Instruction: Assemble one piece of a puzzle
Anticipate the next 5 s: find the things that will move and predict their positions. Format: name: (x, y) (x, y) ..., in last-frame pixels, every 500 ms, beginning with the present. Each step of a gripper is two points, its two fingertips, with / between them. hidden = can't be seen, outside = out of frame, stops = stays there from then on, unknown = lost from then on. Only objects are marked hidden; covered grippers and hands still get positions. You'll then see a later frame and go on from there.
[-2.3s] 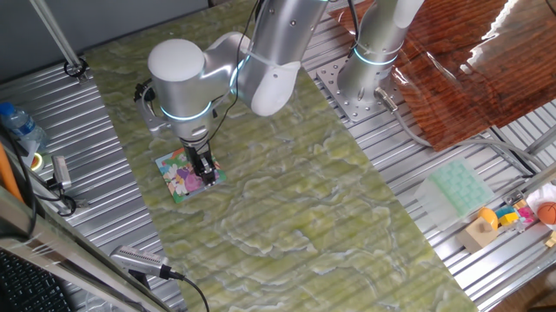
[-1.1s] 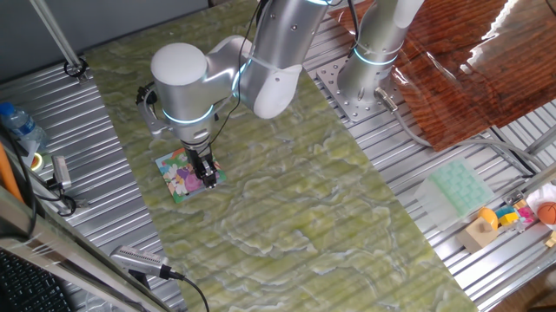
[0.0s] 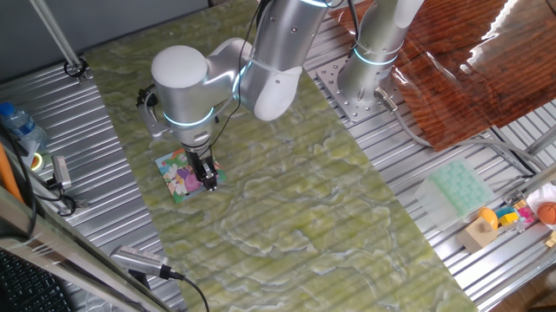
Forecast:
gripper: (209, 188)/(199, 172) (209, 188)/(199, 172) (209, 186)/(198, 170) (207, 191)/(194, 169) (209, 196)/(196, 174) stops

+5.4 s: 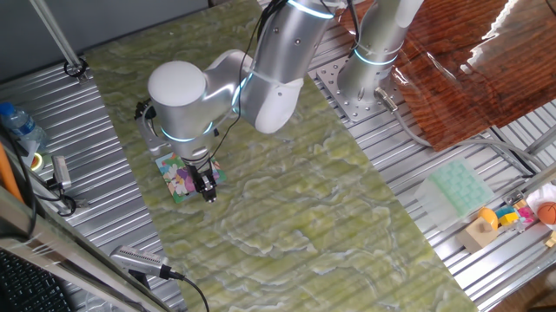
gripper: (208, 198)/(199, 181) (209, 197)/(200, 180) (211, 194)/(201, 177) (210, 191)/(200, 175) (210, 190)/(200, 174) (210, 190)/(200, 174) (209, 189)/(199, 173) (205, 196)/(193, 175) (204, 193)/(196, 178) (199, 187)/(198, 186) (197, 186)/(197, 186)

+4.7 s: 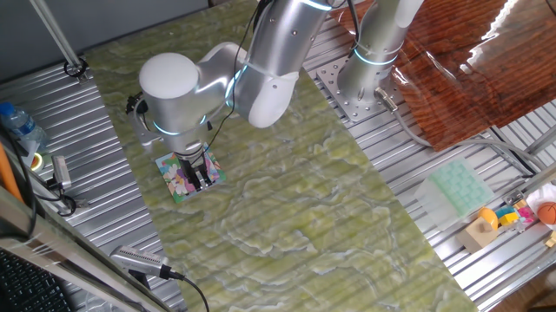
gripper: (198, 186)/(198, 186) (197, 187)/(197, 187) (199, 191)/(194, 184) (201, 195)/(195, 184) (201, 199)/(195, 188) (202, 200)/(196, 189) (203, 200)/(196, 189) (204, 199)/(197, 188) (204, 198)/(197, 187) (204, 195)/(197, 183) (208, 191)/(201, 180)

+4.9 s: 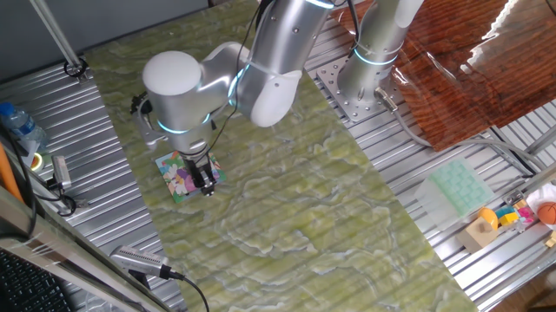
gripper: (206, 192)/(200, 181) (211, 188)/(204, 177) stops

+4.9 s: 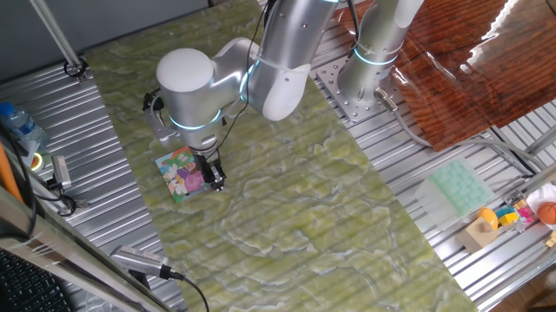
gripper: (216, 188)/(209, 177) (208, 192)/(201, 181) (205, 193)/(198, 182) (204, 196)/(198, 185) (205, 196)/(198, 185) (206, 195)/(199, 184) (205, 195)/(198, 184) (208, 198)/(202, 187) (212, 198)/(206, 186) stops

